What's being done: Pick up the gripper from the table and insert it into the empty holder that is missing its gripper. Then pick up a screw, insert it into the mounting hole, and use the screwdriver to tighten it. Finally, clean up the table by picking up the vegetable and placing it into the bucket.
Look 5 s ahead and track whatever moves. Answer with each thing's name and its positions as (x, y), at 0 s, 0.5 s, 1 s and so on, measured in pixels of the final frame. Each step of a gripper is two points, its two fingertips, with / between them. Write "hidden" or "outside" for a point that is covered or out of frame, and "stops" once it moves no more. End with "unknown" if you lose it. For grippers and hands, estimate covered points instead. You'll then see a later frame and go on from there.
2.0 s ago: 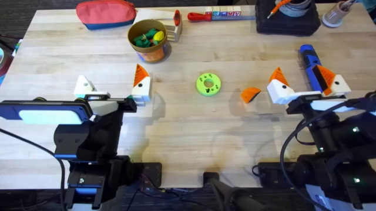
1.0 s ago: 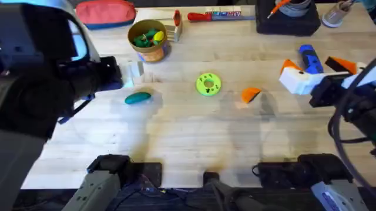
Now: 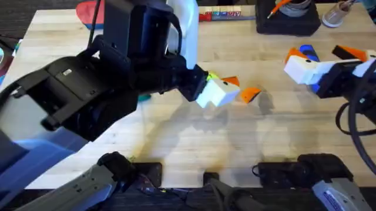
orange gripper finger: (251, 94) (251, 94) (251, 94) (251, 94) (251, 94) (251, 94) (251, 94) (250, 95) (249, 95) (249, 95) (259, 79)
left gripper: (188, 50)/(237, 77) (179, 48)/(230, 77) (156, 57)/(211, 84) (146, 71)/(199, 93) (151, 76)/(201, 100) (155, 77)/(203, 104) (171, 86)/(212, 126) (175, 89)/(214, 132) (177, 90)/(215, 134) stops
right gripper: (293, 47)/(335, 46) (293, 47)/(335, 46) (293, 47)/(335, 46) (293, 47)/(335, 46) (293, 47)/(335, 46) (293, 47)/(335, 46) (264, 64)/(301, 60) (254, 76)/(281, 70) (249, 86)/(268, 79) (244, 96)/(254, 87) (254, 82)/(260, 74)

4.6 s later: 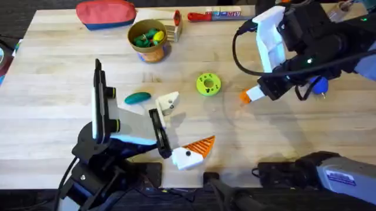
orange gripper finger: (248, 95) (261, 75) (274, 56) (218, 98) (197, 107) (192, 106) (187, 105) (183, 103) (176, 98) (169, 95) (167, 94)
left gripper: (178, 92)/(215, 135) (178, 92)/(215, 135) (178, 92)/(215, 135) (178, 92)/(215, 135) (178, 92)/(215, 135) (177, 91)/(215, 134) (176, 90)/(214, 132) (175, 89)/(214, 131) (170, 86)/(211, 122) (164, 84)/(207, 113) (170, 84)/(206, 110)
right gripper: (243, 98)/(251, 89) (257, 77)/(263, 70) (271, 56)/(274, 50) (224, 95)/(225, 101) (205, 100)/(209, 107) (200, 97)/(204, 105) (195, 95)/(200, 103) (192, 91)/(196, 100) (184, 86)/(188, 96) (174, 83)/(177, 92) (175, 78)/(182, 87)

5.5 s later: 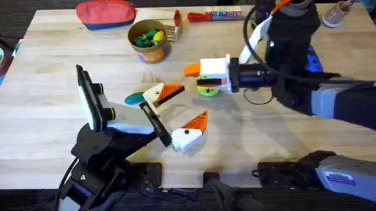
right gripper: (184, 72)/(197, 83) (204, 79)/(212, 79) (200, 102)/(206, 96) (202, 97)/(207, 92) (203, 90)/(208, 86) (203, 86)/(207, 84) (203, 89)/(206, 87) (204, 92)/(207, 90) (204, 93)/(207, 91) (206, 91)/(207, 90) (206, 79)/(208, 77)

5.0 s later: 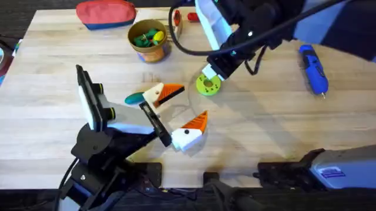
orange gripper finger: (168, 94) (168, 94) (171, 94) (172, 95) (172, 96) (172, 96) (173, 96) (173, 96) (175, 98) (184, 108) (184, 108)
small black screw: hidden hidden hidden hidden hidden hidden hidden (162, 94) (164, 97) (170, 110) (170, 110)
left gripper: (184, 87)/(207, 110) (185, 87)/(207, 111) (188, 89)/(209, 117) (190, 91)/(210, 120) (190, 91)/(211, 120) (190, 91)/(211, 120) (190, 91)/(211, 120) (190, 91)/(211, 120) (192, 94)/(208, 117) (199, 104)/(200, 105) (199, 104)/(200, 105)
right gripper: (206, 79)/(208, 77) (194, 80)/(196, 79) (169, 90)/(171, 89) (160, 95)/(162, 94) (161, 95)/(162, 94) (162, 102)/(158, 91) (173, 103)/(169, 82) (199, 100)/(208, 74) (228, 125)/(248, 93) (236, 131)/(256, 102) (246, 80)/(276, 65)

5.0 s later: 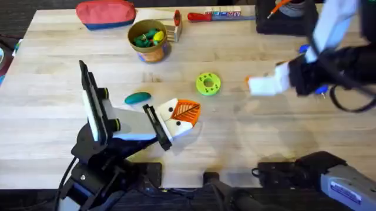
blue electric screwdriver: (314, 70) (314, 70) (314, 70) (312, 70) (311, 70) (310, 70) (330, 52) (344, 44) (314, 44) (268, 39) (224, 35)
right gripper: (246, 80)/(276, 65) (300, 50)/(318, 48) (293, 60)/(314, 53) (294, 59)/(313, 54) (295, 58)/(312, 54) (297, 57)/(310, 54) (324, 34)/(340, 33) (342, 23)/(361, 23) (310, 25)/(332, 23) (264, 19)/(288, 14) (222, 7)/(249, 2)

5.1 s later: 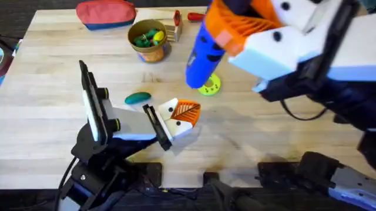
orange gripper finger: (184, 108) (184, 108) (184, 108) (184, 108) (184, 108) (184, 108) (184, 108) (184, 108) (176, 98) (153, 95) (138, 94)
small black screw: (170, 110) (170, 110) (170, 110) (170, 110) (170, 110) (170, 110) (170, 110) (170, 110) (164, 97) (140, 94) (124, 93)
blue electric screwdriver: (216, 34) (191, 43) (171, 51) (171, 55) (178, 35) hidden hidden hidden (254, 66) stops
left gripper: (199, 104)/(200, 105) (199, 104)/(200, 105) (199, 104)/(200, 105) (199, 104)/(200, 105) (199, 104)/(200, 105) (199, 104)/(200, 105) (199, 104)/(200, 105) (199, 104)/(200, 105) (192, 94)/(209, 117) (168, 89)/(194, 106) (151, 87)/(182, 95)
right gripper: (213, 5)/(241, 0) (181, 22)/(208, 10) (155, 37)/(182, 20) (155, 40)/(181, 27) (163, 17)/(189, 9) (219, 24)/(236, 15) (245, 58)/(251, 44) (234, 81)/(246, 50) (232, 79)/(254, 43) (234, 79)/(260, 44) (236, 79)/(263, 45)

